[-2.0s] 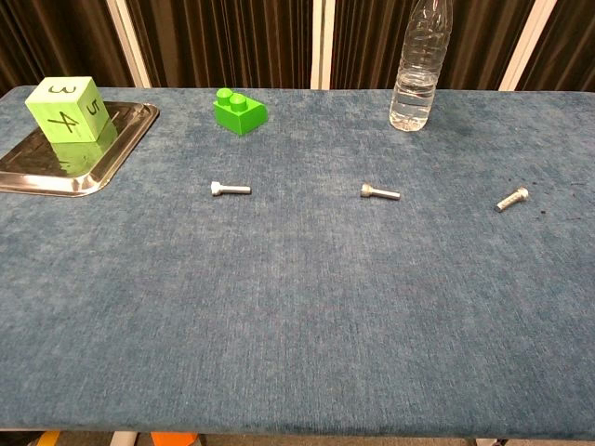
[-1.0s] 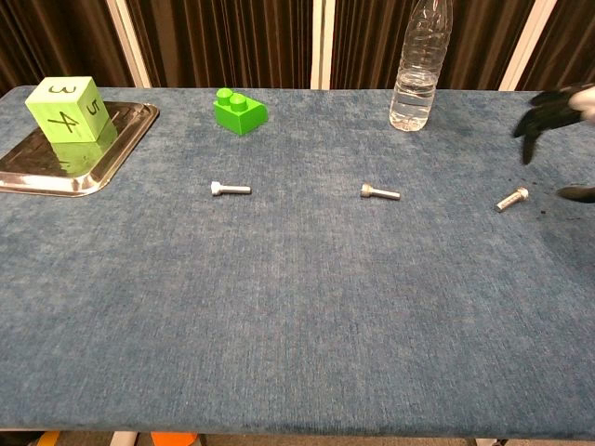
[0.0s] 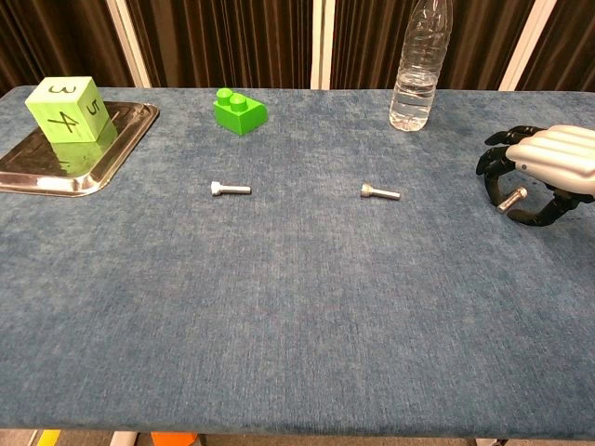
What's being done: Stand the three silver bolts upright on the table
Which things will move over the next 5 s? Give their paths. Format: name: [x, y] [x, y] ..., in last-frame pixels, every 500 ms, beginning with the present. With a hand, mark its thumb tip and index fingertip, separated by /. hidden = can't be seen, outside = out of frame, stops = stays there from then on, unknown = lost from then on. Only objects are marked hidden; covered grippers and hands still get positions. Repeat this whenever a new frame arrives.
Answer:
silver bolt: [512, 199] [518, 188] [526, 180] [523, 179] [521, 180] [521, 179] [521, 179] hidden hidden [521, 179] [521, 179]
silver bolt: [379, 192] [379, 192] [379, 192] [379, 192] [379, 192] [379, 192] [379, 192] [379, 192] [380, 193] [397, 184] [411, 177]
right robot hand: [509, 214]/[497, 203] [516, 194]/[507, 186] [528, 179]/[520, 173] [534, 170]/[523, 164] [537, 162]/[518, 146] [516, 167]/[493, 136] [435, 185]/[422, 165] [397, 197]/[390, 185] [394, 196]/[389, 188] [410, 176]/[403, 171] [417, 167]/[409, 164]

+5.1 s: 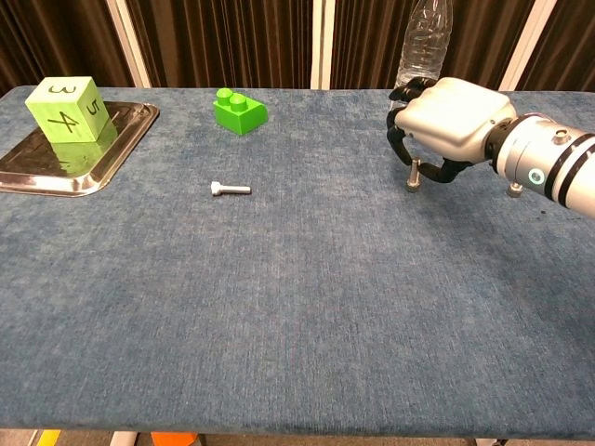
silver bolt: [230, 190] [230, 190] [230, 190] [230, 190] [230, 190] [230, 190] [230, 190] [230, 190] [231, 186] [232, 180] [227, 176]
left robot hand: outside outside outside [48, 129]/[100, 48] [145, 154]/[179, 100] [218, 180]/[235, 151] [234, 196]/[241, 178] [242, 197]/[247, 186] [244, 191]/[248, 183] [242, 180]/[245, 173] [232, 173]/[234, 165]
right robot hand: [418, 166]/[409, 164] [421, 167]/[413, 165] [431, 149]/[410, 134] outside outside outside outside outside outside outside outside

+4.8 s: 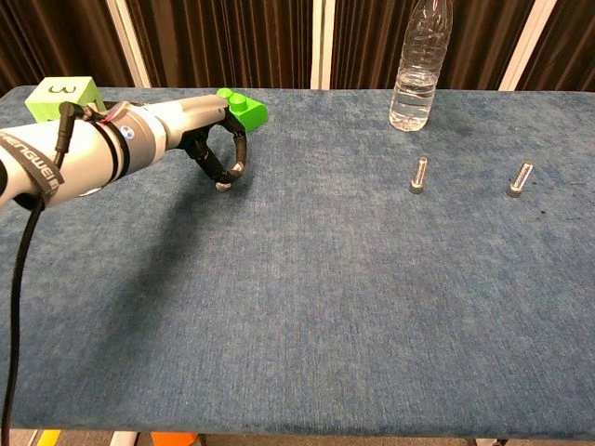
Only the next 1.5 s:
left robot hand: [237, 175]/[240, 167] [225, 170]/[226, 163] [222, 170]/[225, 164] [218, 162]/[232, 133]

